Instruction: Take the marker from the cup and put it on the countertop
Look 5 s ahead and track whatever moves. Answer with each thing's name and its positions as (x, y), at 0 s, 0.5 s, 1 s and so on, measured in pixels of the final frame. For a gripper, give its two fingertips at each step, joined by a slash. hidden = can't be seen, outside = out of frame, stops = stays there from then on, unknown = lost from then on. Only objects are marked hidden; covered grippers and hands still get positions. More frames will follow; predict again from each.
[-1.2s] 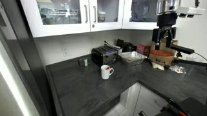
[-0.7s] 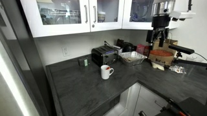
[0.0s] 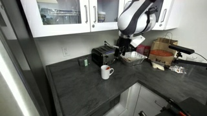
marker with red cap: (106, 72) (106, 72) (106, 72) (106, 72) (106, 72) (106, 72) (106, 72) (106, 72) (106, 72) (107, 71) (107, 65)
gripper: (123, 55)/(117, 60) (113, 60)/(109, 65) (111, 61)/(107, 66) (108, 63)/(106, 66) (108, 65)/(106, 67) (107, 65)/(106, 68) (105, 67)/(104, 69) (108, 68)/(106, 70) (108, 69)/(107, 70) (108, 68)/(107, 69) (108, 64)/(107, 65)

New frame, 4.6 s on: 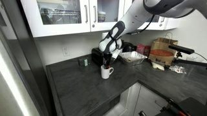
marker with red cap: (107, 71) (108, 64) (108, 57) (117, 63) (120, 68) (120, 71) (122, 75) (121, 77) (124, 79) (125, 81) (125, 81)
gripper: (108, 68)/(107, 69) (108, 62)/(107, 63) (110, 55)/(109, 56) (122, 57)/(121, 59) (121, 67)/(119, 68) (120, 69)/(118, 69) (124, 74)/(122, 75) (122, 76)/(120, 77) (123, 75)/(120, 78) (119, 71)/(112, 77) (118, 67)/(109, 70)

